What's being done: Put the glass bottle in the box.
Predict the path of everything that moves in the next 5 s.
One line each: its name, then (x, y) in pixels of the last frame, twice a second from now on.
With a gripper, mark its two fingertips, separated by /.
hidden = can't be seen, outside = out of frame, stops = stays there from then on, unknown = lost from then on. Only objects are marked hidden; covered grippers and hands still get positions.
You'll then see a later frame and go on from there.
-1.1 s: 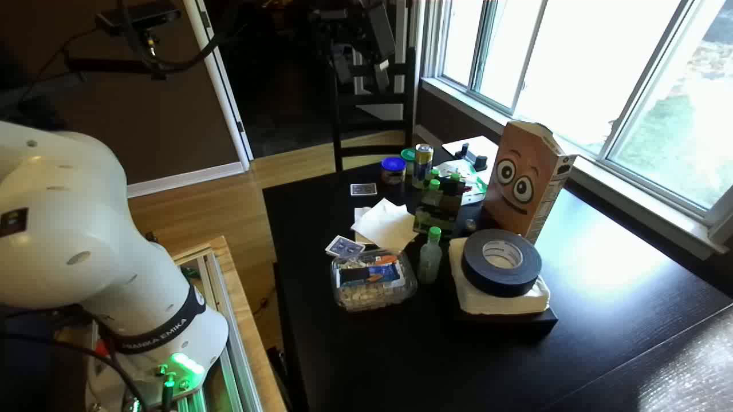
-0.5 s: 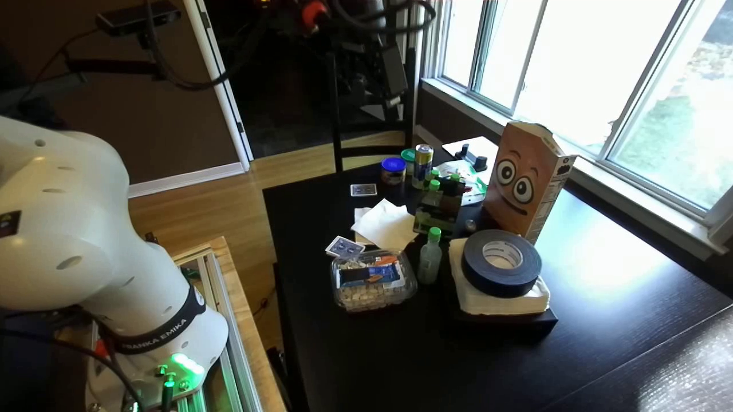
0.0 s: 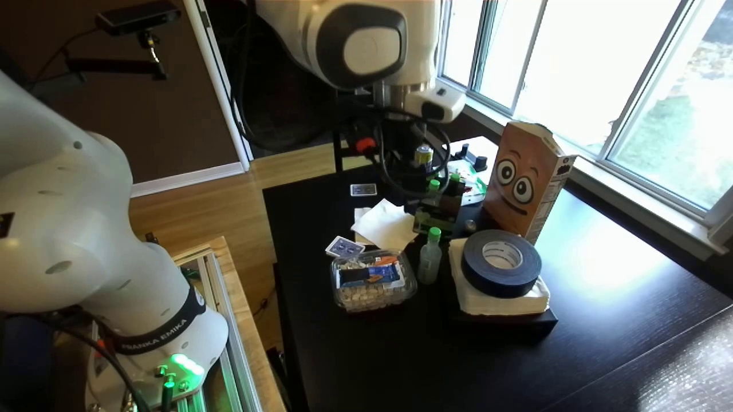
gripper: (411, 211)/(395, 186) (415, 227)/(401, 201) (426, 235)/(413, 209) (437, 238)/(424, 214) (434, 249)/(427, 227) (434, 249)/(429, 229) (430, 250)/(426, 235) (433, 249)/(431, 240) (438, 253)/(432, 232) (439, 251)/(435, 235) (437, 246)/(435, 238)

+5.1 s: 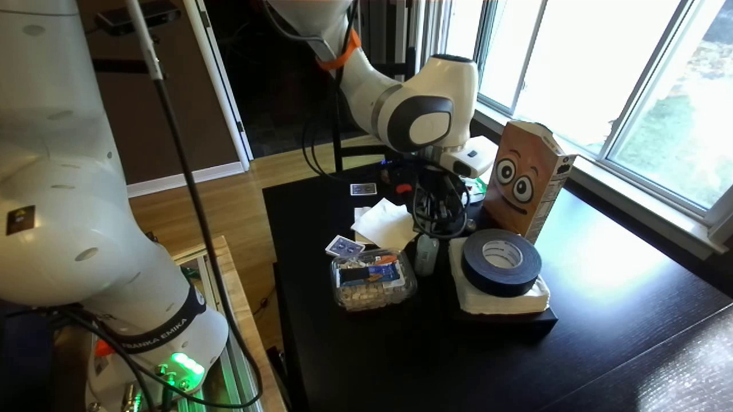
clear glass bottle with green cap: (427, 250) (434, 224) (440, 198) (446, 178) (451, 179) (456, 181) (459, 182) (457, 181) (449, 180) (446, 190) (447, 207)
gripper: (435, 238)/(432, 230) (430, 172)/(424, 167) (432, 160)/(426, 155) (459, 161)/(453, 155) (471, 153)/(466, 148) (469, 164)/(464, 159) (469, 165)/(463, 160) (468, 165)/(462, 160) (456, 164)/(451, 159) (455, 177)/(450, 172) (449, 199)/(446, 193)

